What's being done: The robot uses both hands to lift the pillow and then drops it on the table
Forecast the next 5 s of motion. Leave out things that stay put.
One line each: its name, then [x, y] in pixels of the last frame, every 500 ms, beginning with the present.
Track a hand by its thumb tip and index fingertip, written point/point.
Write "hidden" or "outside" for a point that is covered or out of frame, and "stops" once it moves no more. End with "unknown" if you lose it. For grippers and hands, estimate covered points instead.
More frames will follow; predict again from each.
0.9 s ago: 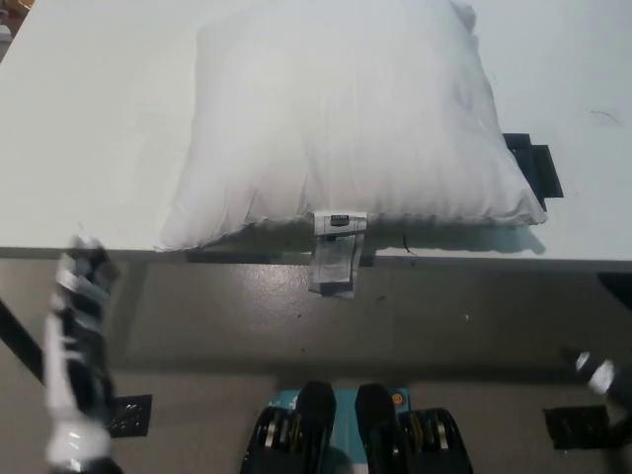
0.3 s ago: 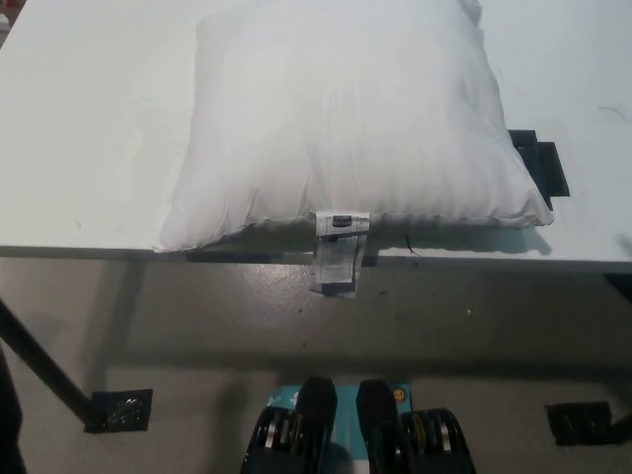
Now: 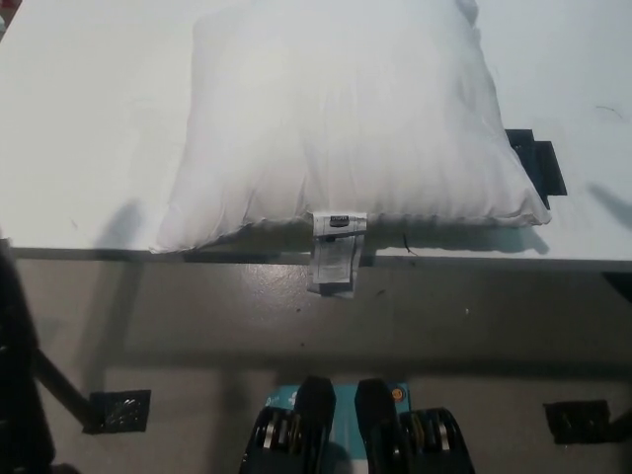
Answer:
white pillow: [346, 115] [346, 115] [346, 115] [345, 113] [350, 114] [359, 106] [361, 47] [374, 6] [365, 48] [355, 119] [357, 134]
left robot hand: outside [41, 41]/[33, 0] [107, 151]/[108, 137] [162, 120]/[163, 118] [212, 107]/[211, 111] [235, 105]/[230, 105] outside outside [222, 65]/[220, 61] [229, 126]/[220, 112] [202, 140]/[194, 105]
right robot hand: outside [515, 0]/[588, 0] [460, 102]/[524, 37] [442, 125]/[493, 85] [437, 142]/[475, 113] [450, 140]/[482, 95] [479, 58]/[518, 32] outside [471, 52]/[522, 13] [451, 119]/[473, 67] [463, 135]/[488, 68]

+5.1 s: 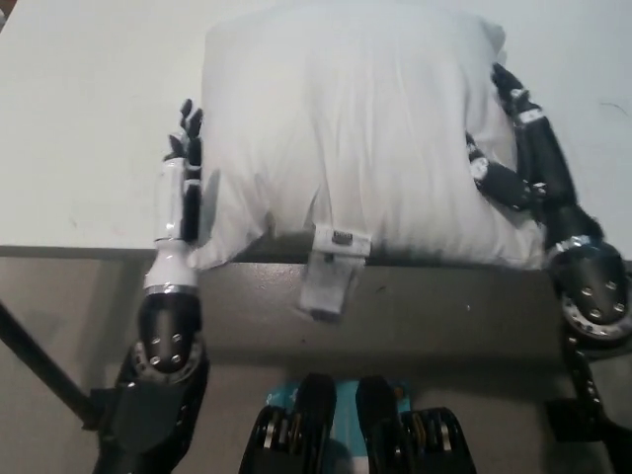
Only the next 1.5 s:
left robot hand: [195, 140]/[188, 101] [95, 169]/[93, 124] [83, 304]/[85, 249] [108, 412]/[118, 357]
right robot hand: [467, 134]/[495, 65] [546, 202]/[594, 84] [556, 285]/[620, 174] [550, 452]/[606, 351]

